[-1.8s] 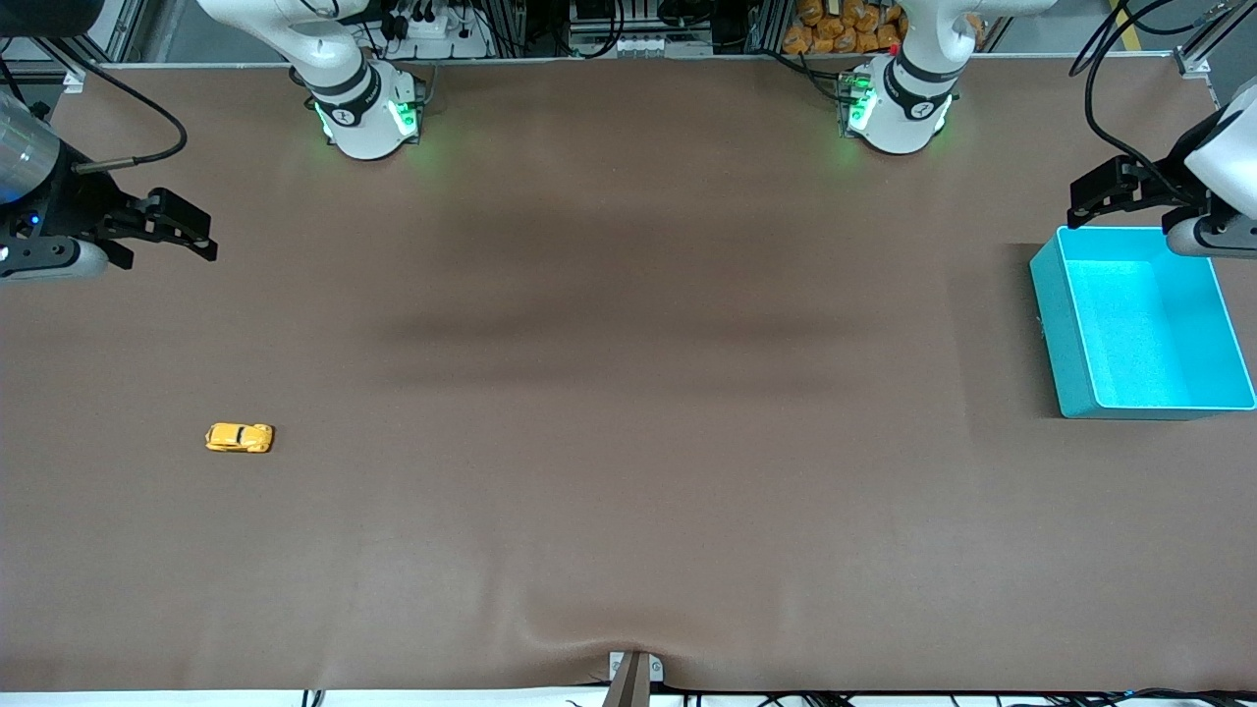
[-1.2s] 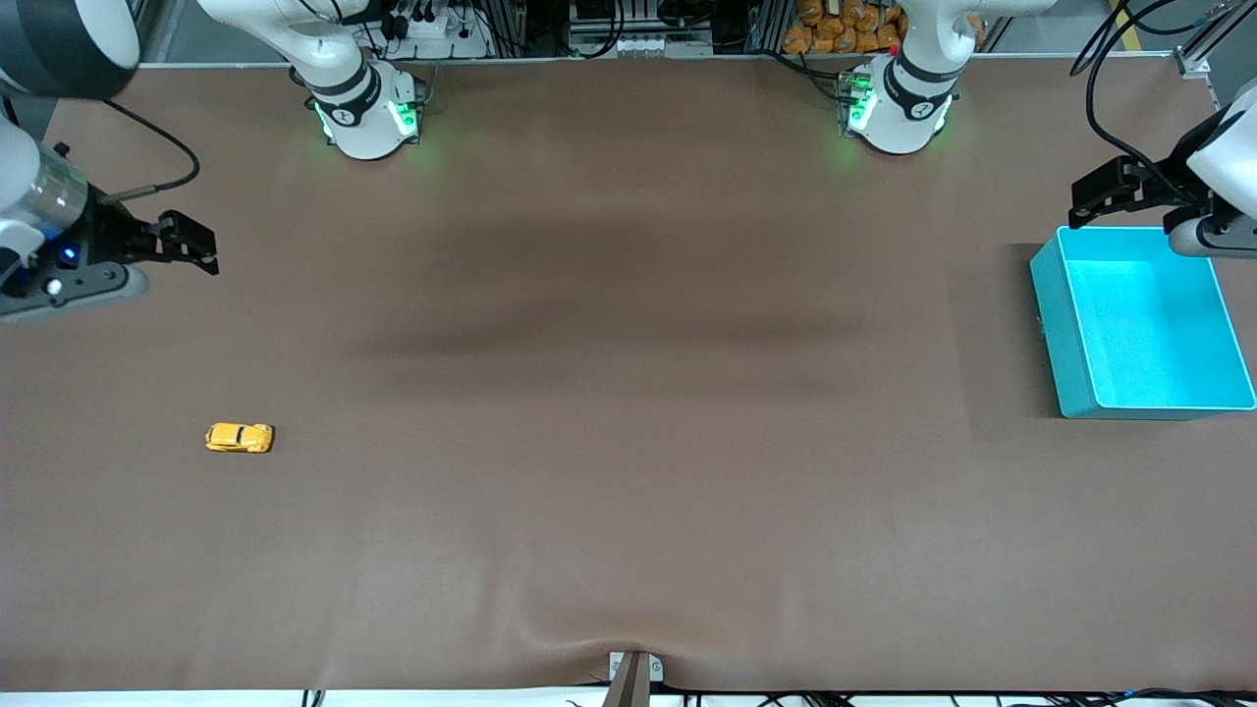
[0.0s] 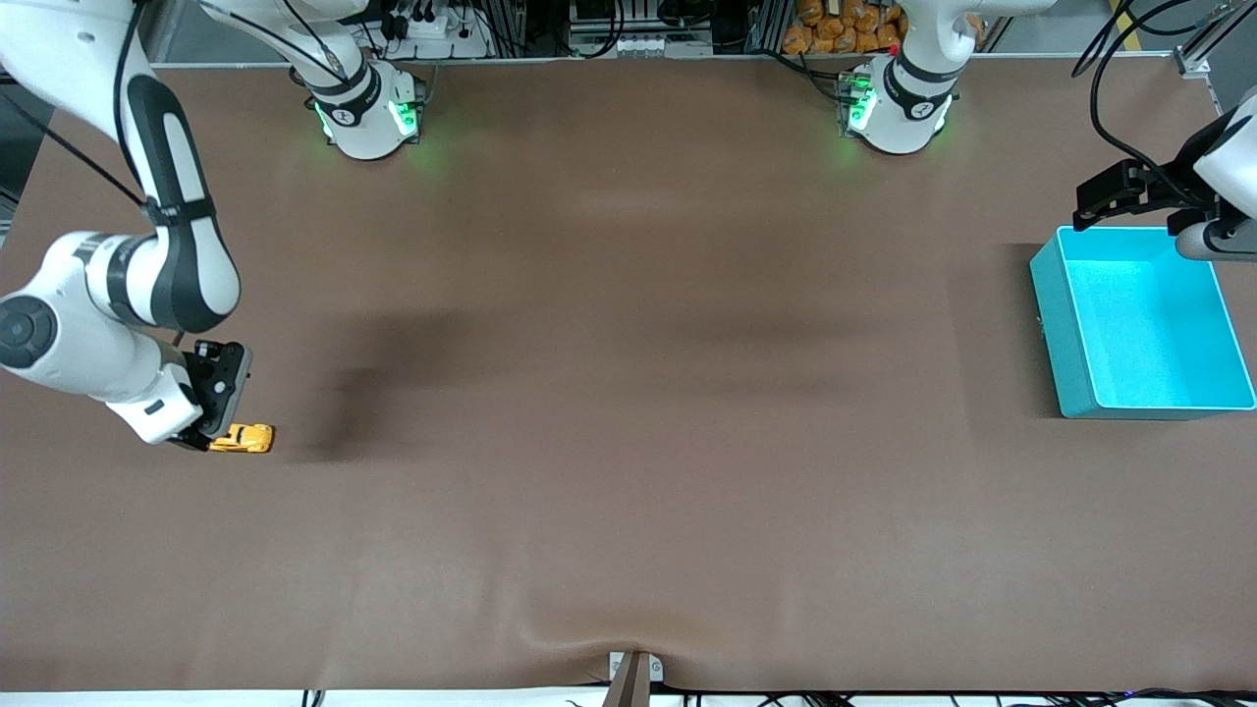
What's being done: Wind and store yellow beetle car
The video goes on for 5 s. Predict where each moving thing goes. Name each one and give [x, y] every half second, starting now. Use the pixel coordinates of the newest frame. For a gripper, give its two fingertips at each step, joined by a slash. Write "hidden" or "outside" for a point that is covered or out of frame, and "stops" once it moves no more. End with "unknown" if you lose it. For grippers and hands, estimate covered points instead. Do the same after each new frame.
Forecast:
yellow beetle toy car: [240, 438] [240, 438] [240, 438] [240, 438] [240, 438] [240, 436] [240, 431] [241, 419] [254, 389] [267, 372] [266, 369]
robot's right gripper: [225, 432]/[242, 377] [215, 447]/[226, 393] [221, 451]/[232, 402] [232, 453]/[241, 407] [237, 449]/[244, 412] [238, 451]/[244, 415] [241, 444]/[244, 421] [243, 432]/[245, 409] [257, 400]/[258, 377] [272, 381]/[273, 359] [270, 380]/[272, 359]

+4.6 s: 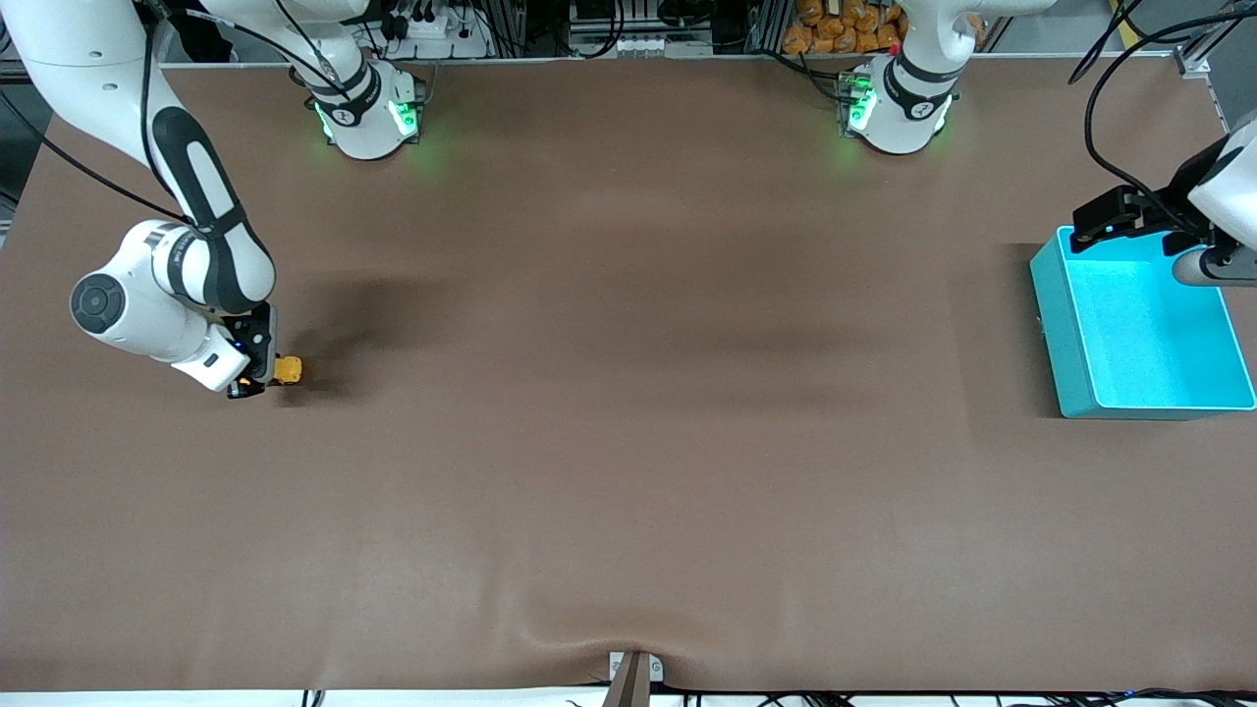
yellow beetle toy car: [269, 369] [264, 369] [253, 371] [240, 371] [226, 371] [212, 372] [199, 373] [186, 373] [176, 373] [165, 374] [155, 375]
robot's right gripper: [273, 380]/[274, 358] [269, 380]/[270, 359] [256, 381]/[259, 360] [245, 382]/[247, 361] [229, 383]/[232, 361] [213, 383]/[216, 361] [200, 383]/[204, 362] [187, 384]/[190, 363] [177, 385]/[179, 363] [168, 385]/[171, 364] [155, 386]/[158, 365]

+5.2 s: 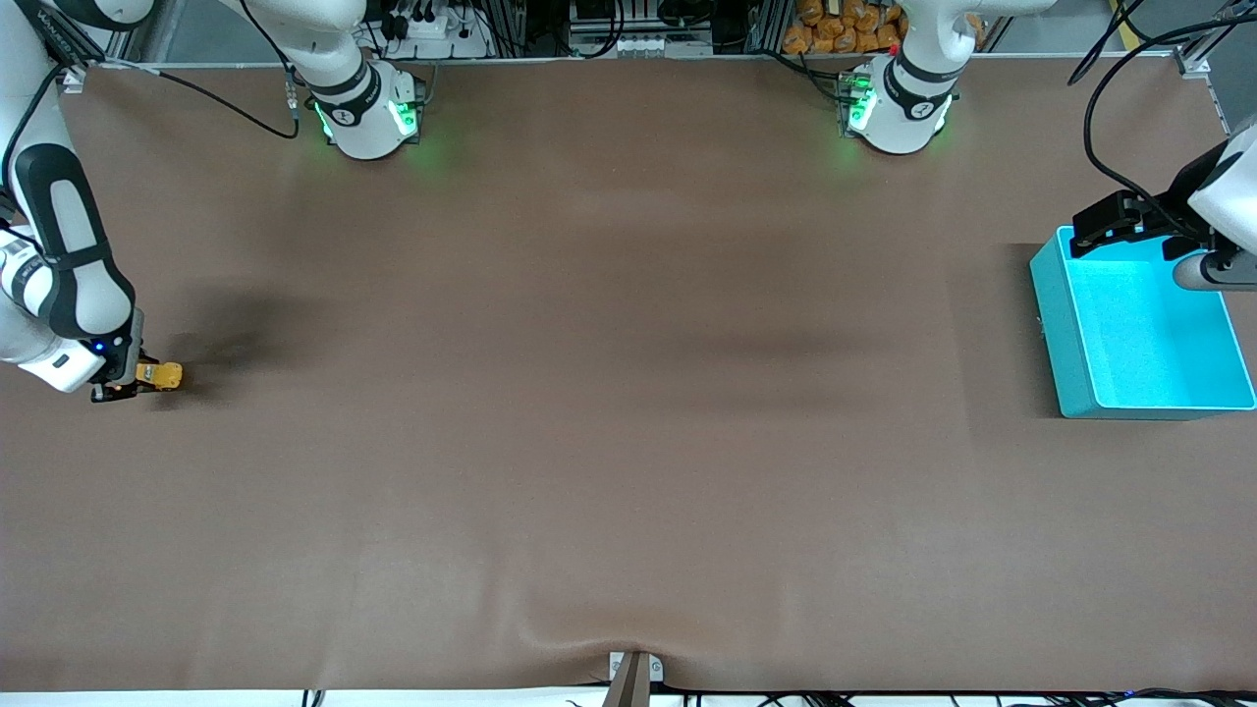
yellow beetle toy car: [151, 375] [139, 375] [141, 374] [222, 371] [422, 360] [725, 331] [969, 290] [993, 281] stops
robot's left gripper: [1077, 250]/[1161, 252] [1077, 250]/[1161, 252] [1077, 250]/[1161, 252] [1077, 250]/[1161, 252] [1077, 250]/[1161, 252] [1077, 250]/[1161, 252] [1077, 250]/[1161, 252] [1072, 257]/[1153, 248] [1042, 294]/[1103, 258] [1031, 327]/[1068, 276] [1019, 325]/[1043, 273]
robot's right gripper: [151, 386]/[153, 365] [139, 386]/[142, 365] [140, 385]/[143, 359] [121, 403]/[126, 354] [115, 403]/[122, 354] [118, 400]/[127, 351] [115, 397]/[124, 347] [114, 397]/[124, 347] [99, 408]/[114, 355] [118, 437]/[147, 383] [147, 436]/[197, 391]

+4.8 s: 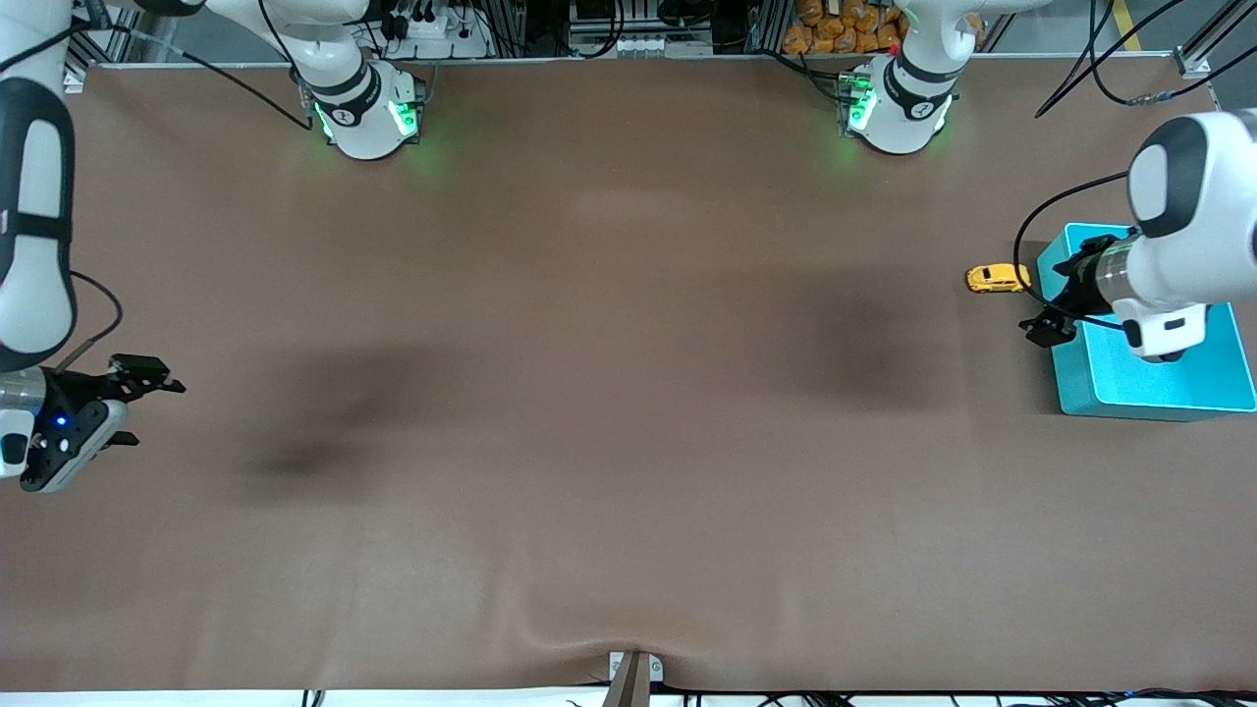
yellow beetle toy car: [998, 279] [998, 279] [998, 279] [998, 279] [998, 279] [998, 279] [998, 279] [1000, 280] [1010, 289] [1029, 305] [1067, 317]
robot's left gripper: [1027, 325]/[1056, 273] [1025, 326]/[1039, 274] [1019, 320]/[1026, 271] [1020, 308]/[1022, 261] [1012, 301]/[1013, 254] [1009, 297]/[1008, 251] [1006, 296]/[1005, 252] [1002, 288]/[1003, 266] [1015, 301]/[1015, 279] [1032, 319]/[1034, 296] [1069, 333]/[1076, 309]
robot's right gripper: [137, 436]/[180, 388] [145, 430]/[202, 392] [137, 417]/[198, 392] [109, 404]/[177, 390] [61, 387]/[138, 376] [62, 386]/[139, 374] [43, 379]/[123, 367] [10, 322]/[93, 312] [22, 268]/[106, 260] [58, 266]/[143, 256] [48, 261]/[134, 252]

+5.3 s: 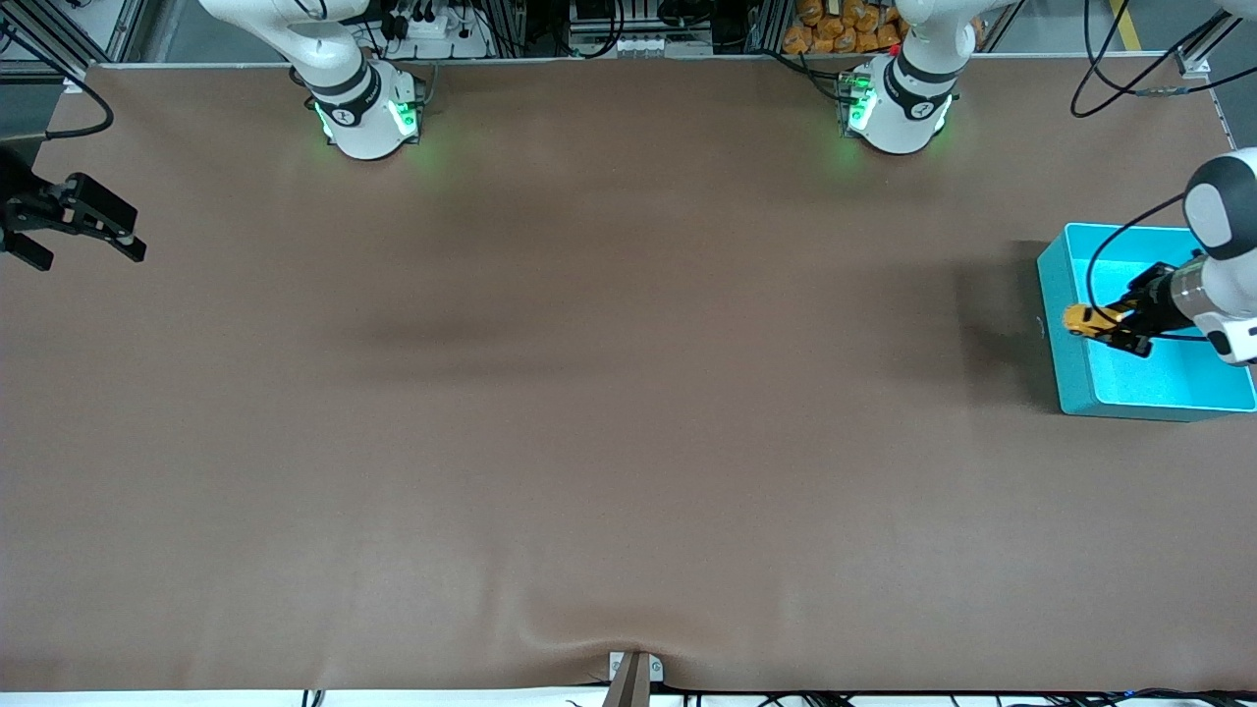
yellow beetle toy car: [1096, 322] [1142, 313] [1170, 305] [1166, 310] [1153, 318] [1142, 324] [1130, 329] stops
robot's left gripper: [1100, 336]/[1108, 312] [1143, 326]/[1158, 304] [1163, 308]/[1187, 296] [1158, 313]/[1183, 305] [1150, 314]/[1176, 310] [1134, 320]/[1159, 317] [1127, 324]/[1155, 322] [1124, 334]/[1179, 329] [1154, 360]/[1220, 354] [1205, 377]/outside [1186, 314]/outside
robot's right gripper: [53, 263]/[138, 253] [58, 265]/[140, 257] [76, 258]/[155, 250] stops

